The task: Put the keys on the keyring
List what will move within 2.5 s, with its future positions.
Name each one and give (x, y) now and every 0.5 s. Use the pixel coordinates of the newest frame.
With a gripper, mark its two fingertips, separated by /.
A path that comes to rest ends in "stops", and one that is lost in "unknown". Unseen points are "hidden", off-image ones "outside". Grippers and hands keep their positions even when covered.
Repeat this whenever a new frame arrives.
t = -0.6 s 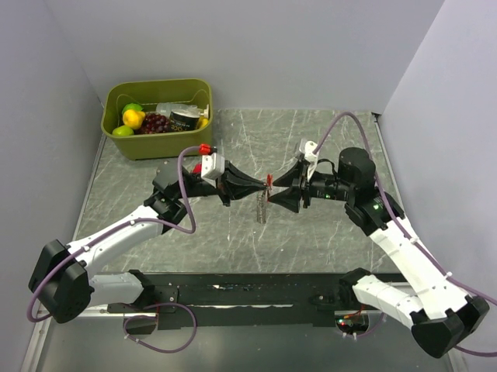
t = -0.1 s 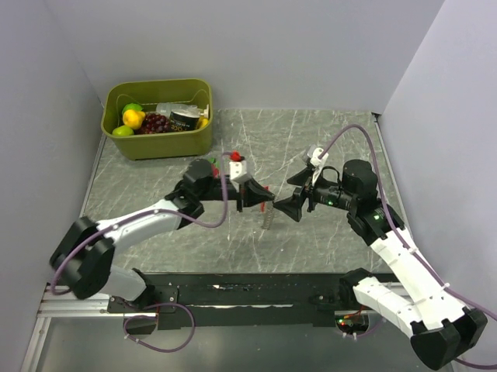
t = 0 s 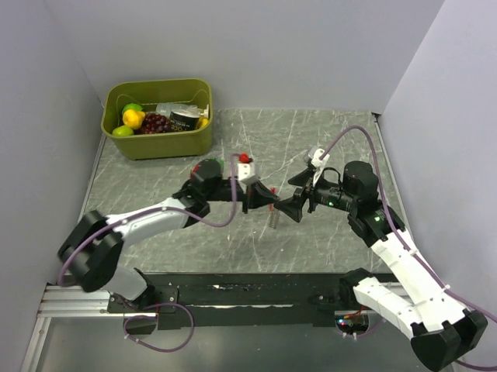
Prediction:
red-handled keyring with metal rings: (273, 209) (285, 212) (295, 216) stops
robot's left gripper: (279, 200)/(279, 200) (304, 194)/(304, 194) (279, 216)/(282, 220) (263, 193)/(276, 212) (235, 180)/(252, 187) (179, 174)/(201, 169)
robot's right gripper: (274, 203)/(288, 181) (282, 199)/(298, 177) (279, 201)/(295, 181) (276, 201)/(290, 181) (273, 199)/(287, 182) (304, 186)/(325, 187)

